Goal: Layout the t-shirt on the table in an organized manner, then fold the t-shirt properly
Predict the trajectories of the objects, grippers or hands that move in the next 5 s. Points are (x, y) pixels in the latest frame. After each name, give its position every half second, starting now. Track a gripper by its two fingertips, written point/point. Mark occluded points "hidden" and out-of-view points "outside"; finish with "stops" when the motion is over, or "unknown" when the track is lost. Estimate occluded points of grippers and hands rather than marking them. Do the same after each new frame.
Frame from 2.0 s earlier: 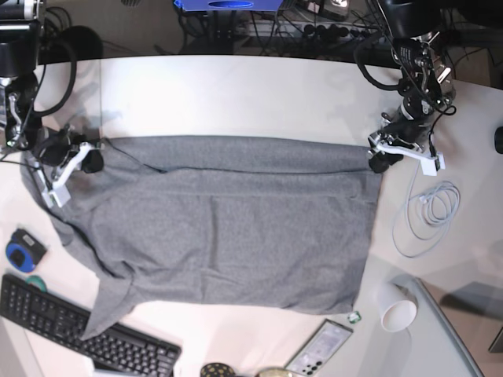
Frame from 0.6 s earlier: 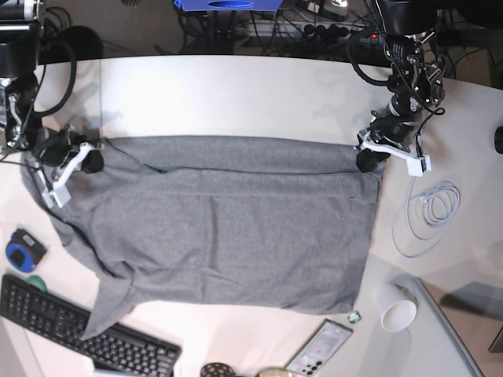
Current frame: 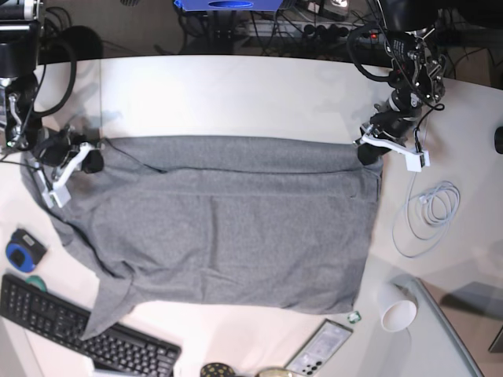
grey t-shirt: (214, 221) (214, 221) (216, 220) (218, 218) (219, 218) (219, 218) (220, 217) (220, 217) (220, 217) (222, 215) (223, 214)
robot's left gripper: (363, 150)/(361, 151) (364, 149)/(362, 150) (367, 148)/(366, 149) (376, 147)/(374, 148) (376, 147)/(374, 147) (376, 147)/(374, 147) (378, 146)/(377, 147) (378, 146)/(377, 147) (378, 146)/(377, 147) (383, 146)/(381, 147) (385, 145)/(384, 146)
robot's right gripper: (97, 172)/(97, 172) (69, 193)/(56, 193) (47, 156)/(31, 150) (42, 156)/(21, 155) (54, 158)/(38, 159) (41, 158)/(40, 158) (33, 159)/(33, 159) (47, 166)/(33, 166) (46, 159)/(44, 159) (36, 169)/(35, 169) (41, 168)/(40, 168)

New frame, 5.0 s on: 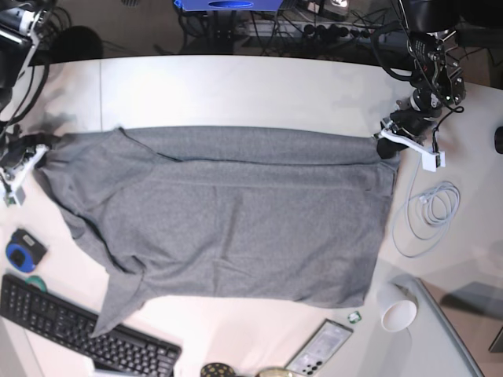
robot's right gripper: (40, 168)/(38, 168) (42, 170)/(31, 170) (11, 156)/outside (63, 150)/(47, 134) (62, 163)/(51, 146) (62, 165)/(51, 145) (56, 167)/(46, 145) (45, 150)/(33, 128) (47, 164)/(38, 142) (57, 166)/(47, 148) (55, 148)/(55, 147)

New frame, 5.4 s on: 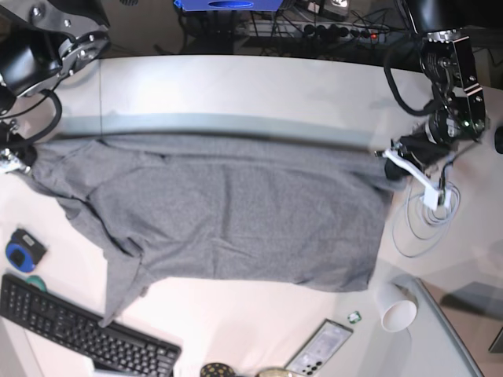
grey t-shirt: (221, 209) (226, 192) (228, 187) (222, 216) (224, 284) (226, 334) (207, 353) (205, 280) (206, 206) (204, 177) (204, 164)
robot's left gripper: (392, 172)/(390, 173) (418, 171)/(416, 171) (412, 128)/(410, 128) (432, 205)/(430, 205) (448, 318)/(446, 318) outside outside (419, 324)/(416, 324) (408, 177)/(405, 177) (399, 123)/(397, 123) (396, 102)/(394, 103)
robot's right gripper: (27, 165)/(26, 165) (25, 180)/(24, 180) (29, 131)/(28, 130) outside outside outside outside outside (10, 166)/(9, 166) (19, 112)/(18, 111) (28, 91)/(27, 91)

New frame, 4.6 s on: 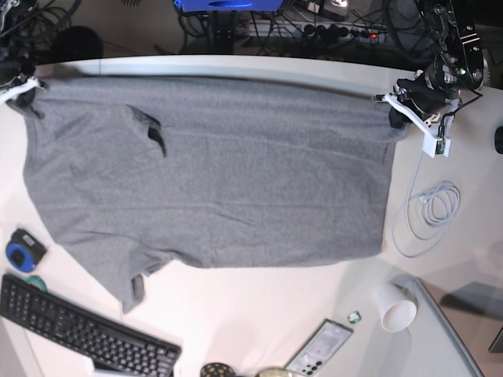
grey t-shirt: (204, 174) (204, 162) (206, 160) stops
robot's left gripper: (398, 122)/(396, 122) (394, 96)/(392, 96) (393, 88)/(391, 88) (411, 83)/(378, 84) (432, 130)/(423, 131) (417, 139)/(417, 139) (364, 145)/(364, 145) (373, 140)/(373, 140) (374, 147)/(374, 147) (384, 170)/(384, 170) (406, 231)/(394, 233)
robot's right gripper: (22, 104)/(21, 104) (27, 91)/(27, 90) (29, 92)/(26, 90) (30, 102)/(8, 88) (5, 160)/outside (32, 144)/(31, 143) (42, 194)/(41, 194) (50, 184)/(49, 184) (47, 177)/(47, 176) (35, 204)/(34, 204) (40, 255)/(24, 249)

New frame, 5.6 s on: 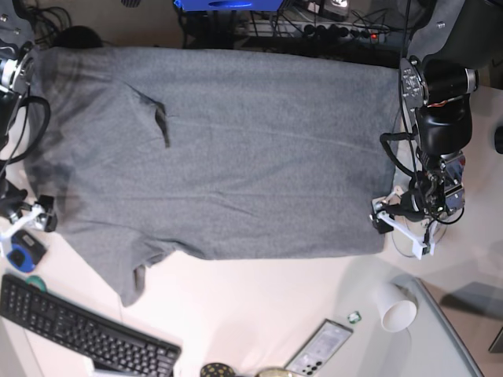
robot's left gripper: (404, 216)/(376, 222) (396, 220)/(368, 226) (411, 219)/(381, 223) (407, 197)/(407, 197) (432, 191)/(432, 191) (400, 228)/(394, 229) (396, 221)/(373, 228) (392, 217)/(375, 223) (388, 219)/(382, 221) stops
robot's right gripper: (49, 233)/(21, 225) (48, 233)/(20, 224) (49, 233)/(21, 225) (50, 233)/(21, 225) (51, 226)/(22, 218) (52, 227)/(23, 219) (50, 227)/(21, 219) (49, 230)/(20, 222) (45, 233)/(20, 220) (50, 220)/(25, 207) (54, 220)/(38, 212)

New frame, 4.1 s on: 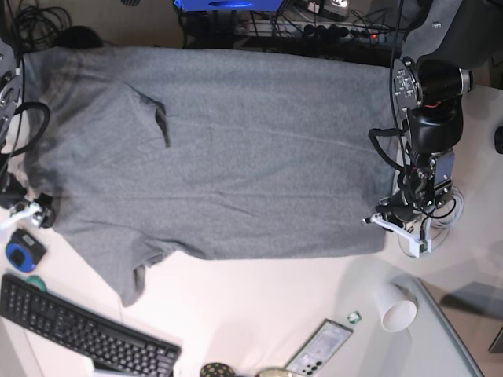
grey t-shirt: (207, 156) (207, 156) (207, 156) (206, 155) (204, 149) (203, 144) stops
robot's left gripper: (386, 219)/(384, 220) (385, 219)/(384, 219) (385, 219)/(384, 219) (386, 213)/(386, 213) (393, 207)/(393, 207) (393, 179)/(392, 179) stops
robot's right gripper: (46, 229)/(21, 216) (53, 222)/(28, 209) (52, 218)/(40, 212) (42, 221)/(41, 221) (40, 209)/(40, 208) (48, 187)/(47, 187) (56, 221)/(26, 220) (76, 227)/(50, 220) (87, 230)/(60, 223) (78, 225)/(71, 224) (82, 227)/(81, 227)

